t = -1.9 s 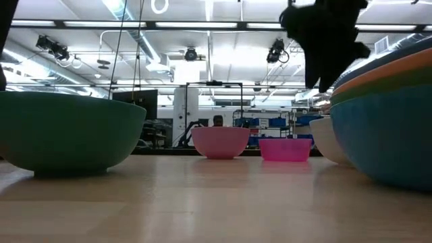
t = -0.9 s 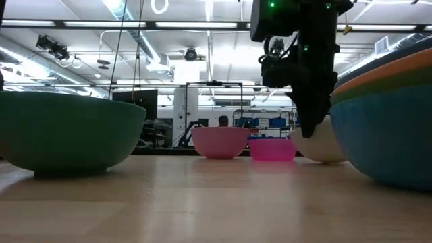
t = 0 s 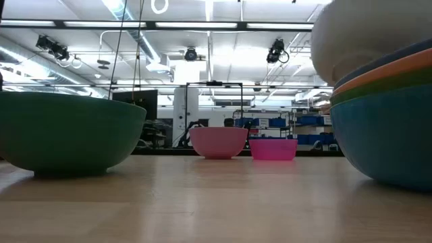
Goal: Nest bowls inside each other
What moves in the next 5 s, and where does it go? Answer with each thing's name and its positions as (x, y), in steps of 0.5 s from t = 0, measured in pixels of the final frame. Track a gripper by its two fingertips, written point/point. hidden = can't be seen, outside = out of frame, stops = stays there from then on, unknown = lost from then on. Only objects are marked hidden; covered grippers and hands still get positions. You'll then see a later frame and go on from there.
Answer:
white bowl: (385, 39) (406, 55) (413, 69) stops
dark green bowl: (64, 132) (64, 132) (64, 132) (64, 132) (64, 132) (64, 132) (64, 132) (100, 106) (239, 40) (329, 7) (361, 30)
robot's left gripper: outside outside outside (101, 5)/(93, 0) (29, 54)/(5, 46) (28, 71)/(5, 63) (22, 122)/outside (53, 109)/(52, 109) (261, 4)/(261, 4) outside outside
robot's right gripper: outside outside outside outside outside/(373, 1) outside/(374, 0) outside outside/(372, 1) outside/(361, 9) (360, 9)/(368, 16) (360, 8)/(368, 15)

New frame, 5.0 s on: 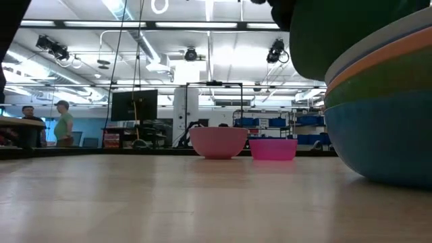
dark green bowl: (361, 30) (403, 55) stops
light pink bowl: (218, 142) (218, 142) (218, 142) (218, 142) (218, 142) (218, 142) (218, 142) (217, 140) (249, 82) (307, 16) (346, 28)
robot's left gripper: outside outside (249, 31)/(246, 29) (203, 91)/(201, 91) (192, 106)/(189, 107) (201, 127)/(195, 129) (210, 144)/(205, 146) (209, 149)/(209, 150) (243, 81)/(243, 81) outside (351, 9)/(351, 9)
robot's right gripper: (360, 8)/(368, 15) (362, 9)/(369, 16) (361, 5)/(368, 12) (360, 1)/(366, 9) (354, 7)/(362, 14) (354, 10)/(362, 16) (355, 11)/(362, 17) (357, 12)/(364, 18) (354, 11)/(362, 17) (351, 9)/(359, 15) (348, 7)/(356, 13)

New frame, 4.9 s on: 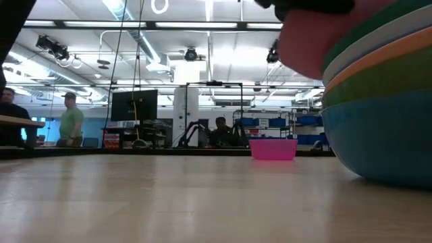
light pink bowl: (343, 28) (358, 28) (374, 30) (383, 32) (383, 32) (389, 42) stops
robot's left gripper: (346, 7)/(346, 7) (362, 3)/outside outside outside outside (329, 4)/outside (315, 16)/(313, 7) (145, 2)/outside outside outside outside
robot's right gripper: (350, 8)/(358, 14) (349, 8)/(356, 14) (349, 8)/(357, 14) (349, 8)/(357, 14) (349, 8)/(357, 14) (349, 8)/(357, 14) (350, 9)/(358, 15) (350, 2)/(357, 8) outside/(357, 5) (319, 31)/(326, 32) (289, 72)/(297, 72)

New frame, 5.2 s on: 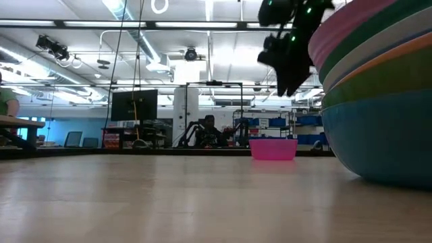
small magenta plastic bowl: (273, 149) (273, 149) (271, 149) (277, 141) (317, 28) hidden hidden hidden hidden hidden hidden
robot's left gripper: outside (95, 27)/(91, 23) (98, 27)/(94, 23) (100, 27)/(96, 23) (99, 27)/(95, 23) (99, 27)/(95, 23) (99, 27)/(95, 23) (53, 27)/(45, 19) (10, 43)/outside outside outside
robot's right gripper: (282, 94)/(290, 94) (285, 135)/(293, 133) (288, 147)/(295, 145) (290, 138)/(291, 138) (328, 42)/(328, 42) (385, 36)/(385, 36) (395, 27)/(397, 37) outside/(362, 2) outside/(356, 0) stops

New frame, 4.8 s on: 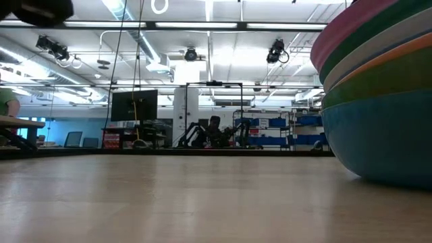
small red plastic bowl: hidden hidden hidden hidden hidden hidden hidden hidden hidden (102, 59) (259, 15)
robot's left gripper: outside outside outside outside outside outside outside outside outside (130, 21)/(130, 21) outside
robot's right gripper: outside/(358, 1) outside outside outside outside outside (369, 6)/(368, 17) (369, 20)/(368, 30) (368, 18)/(367, 28) (348, 17)/(350, 25) (327, 4)/(333, 9)

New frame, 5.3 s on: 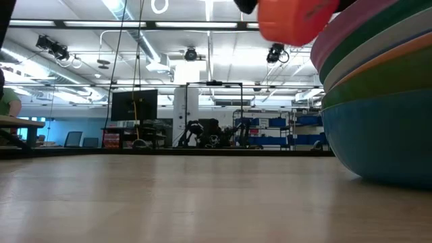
small red plastic bowl: (298, 9) (350, 16) (358, 26) hidden hidden hidden hidden hidden hidden hidden hidden
robot's left gripper: outside outside outside outside outside outside outside outside outside (131, 2)/outside (129, 30)/(123, 23)
robot's right gripper: (322, 3)/(329, 8) (323, 8)/(329, 12) (323, 11)/(330, 15) (324, 12)/(330, 16) (322, 10)/(328, 14) outside outside outside outside outside outside/(323, 5)

